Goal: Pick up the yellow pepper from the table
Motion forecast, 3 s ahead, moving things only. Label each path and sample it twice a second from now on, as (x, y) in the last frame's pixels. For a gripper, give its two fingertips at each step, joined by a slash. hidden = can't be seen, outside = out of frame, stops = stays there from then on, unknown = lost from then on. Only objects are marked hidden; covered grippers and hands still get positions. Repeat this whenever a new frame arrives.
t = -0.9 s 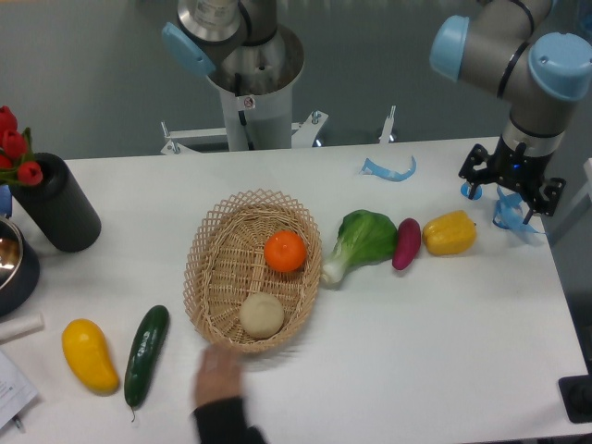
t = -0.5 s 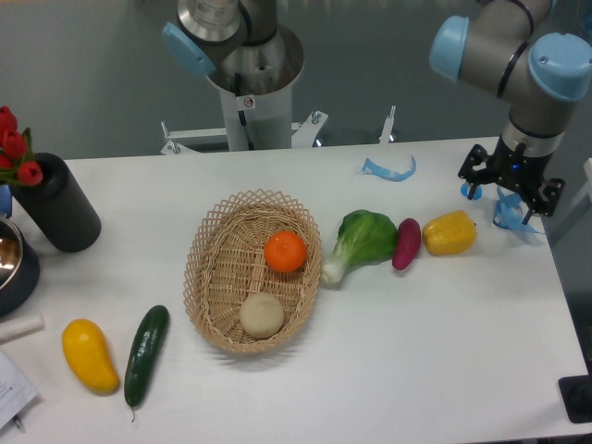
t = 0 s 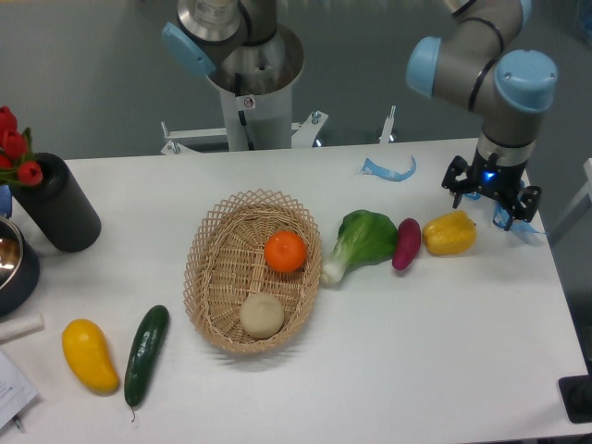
yellow bell pepper: (450, 233) (450, 233) (450, 233) (450, 233) (448, 233) (460, 228) (467, 226)
gripper: (507, 226)/(459, 207) (499, 228)/(453, 208) (486, 226)/(450, 197) (476, 240)/(446, 207) (464, 243)/(439, 214) (468, 237)/(451, 219) (491, 230)/(466, 215)

